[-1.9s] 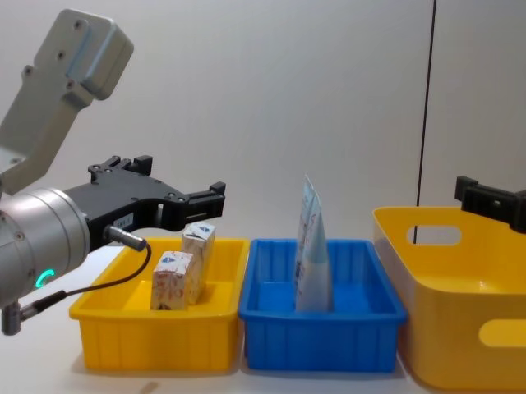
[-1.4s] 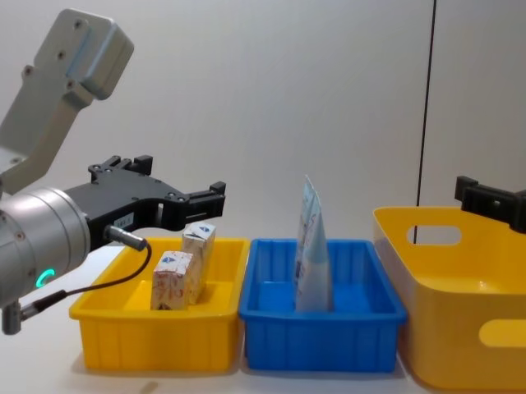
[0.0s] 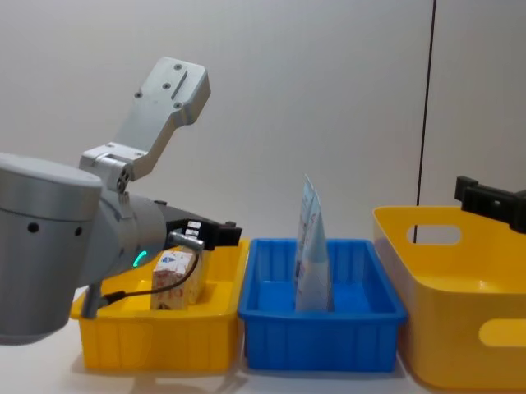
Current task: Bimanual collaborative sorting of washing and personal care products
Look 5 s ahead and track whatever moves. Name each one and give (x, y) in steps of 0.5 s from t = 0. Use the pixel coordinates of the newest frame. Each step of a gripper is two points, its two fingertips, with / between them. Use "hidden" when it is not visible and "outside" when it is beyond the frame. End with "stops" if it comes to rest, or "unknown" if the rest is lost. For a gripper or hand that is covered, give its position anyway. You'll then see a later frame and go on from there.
white carton with red floral pattern: (171, 295) (171, 295) (171, 295) (171, 295) (171, 295) (171, 295) (170, 295) (170, 295) (164, 292) (161, 260) (168, 213)
left gripper: (161, 209)/(233, 232) (154, 227)/(224, 249) (146, 246)/(214, 266) (142, 262)/(209, 278) (145, 271)/(210, 285) (149, 271)/(207, 283) (153, 271)/(203, 281) (157, 272)/(199, 279) (155, 266)/(190, 273) (153, 232)/(188, 240) (158, 180)/(192, 191)

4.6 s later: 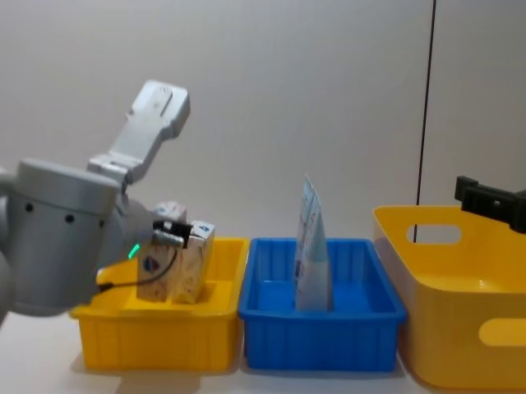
white carton with red floral pattern: (161, 252) (170, 204) (178, 156) (206, 132) (252, 131) (298, 129) (357, 167) (330, 215) (307, 231) (298, 236) (297, 237)
left gripper: (153, 224)/(187, 231) (159, 169)/(193, 181) (165, 114)/(198, 130) (190, 85)/(223, 104) (234, 79)/(266, 99) (277, 73)/(309, 94) (335, 103)/(367, 130) (311, 148)/(340, 177) (292, 162)/(318, 194) (285, 167)/(310, 199) (283, 168)/(308, 200)
right gripper: (461, 188)/(524, 174) (461, 188)/(524, 174) (461, 188)/(524, 174) (461, 188)/(524, 174) (461, 188)/(524, 174) (461, 188)/(524, 174) (461, 188)/(524, 174) (461, 188)/(524, 174) (461, 188)/(524, 174) (460, 186)/(524, 172) (443, 173)/(512, 162)

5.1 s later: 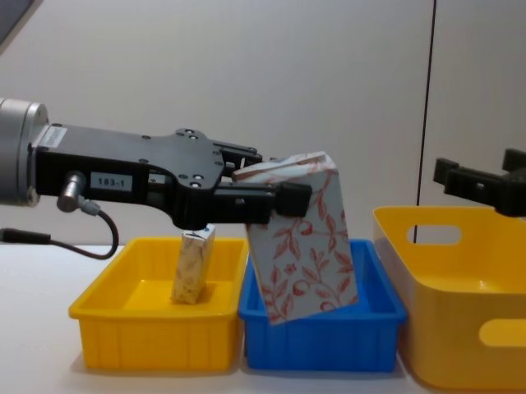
right gripper: (439, 170)/(509, 159) (413, 168)/(469, 153) (392, 175)/(431, 154) (383, 191)/(401, 165) (391, 215)/(381, 181) (399, 248)/(362, 203) (383, 267)/(335, 214) (375, 258)/(330, 206) (374, 261)/(328, 207) (356, 264)/(316, 208) (338, 265)/(304, 210)

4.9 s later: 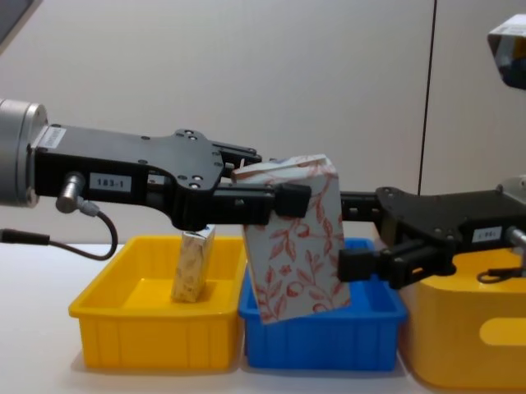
white carton with red floral pattern: (293, 238) (294, 238) (295, 239) (303, 237) (338, 228) (374, 218) (444, 199) (476, 197) (491, 194) (505, 191) (509, 187)
left gripper: (283, 169)/(307, 201) (286, 169)/(309, 202) (289, 169)/(310, 203) (291, 168)/(312, 205) (288, 165)/(313, 211) (284, 163)/(314, 218) stops
right gripper: (342, 266)/(306, 209) (323, 262)/(297, 213) (303, 257)/(288, 217) (295, 252)/(288, 218) (330, 242)/(321, 210) (365, 233)/(355, 202) (431, 213)/(421, 185) (462, 209)/(459, 182) (477, 204)/(476, 180) (493, 199)/(494, 177) (496, 193)/(501, 174)

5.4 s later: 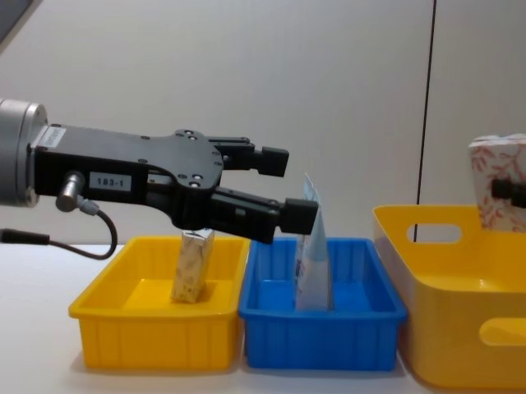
white carton with red floral pattern: (507, 183) (490, 186) (473, 189) (469, 229) (469, 278) (467, 316) stops
right gripper: (493, 189)/(500, 172) (474, 191)/(486, 175) (456, 193)/(473, 179) (448, 195)/(475, 178) (442, 196)/(481, 175) (436, 185)/(481, 163) (442, 153)/(490, 133) (482, 167)/(524, 151) (445, 197)/(497, 179) (408, 226)/(468, 206) (368, 252)/(433, 230)

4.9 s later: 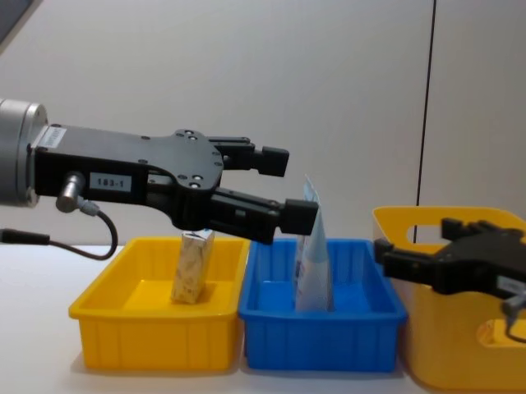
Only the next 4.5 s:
light blue and white tube: (315, 269) (315, 269) (315, 269) (313, 269) (311, 269) (309, 269) (305, 268) (303, 256) (312, 219) (344, 134)
right gripper: (379, 250)/(445, 228) (325, 261)/(383, 238) (288, 262)/(343, 239) (272, 259)/(325, 237) (275, 250)/(324, 232) (280, 242)/(321, 228) (294, 239)/(311, 231) (298, 220)/(306, 216) (307, 177)/(315, 173) (344, 93)/(353, 89)

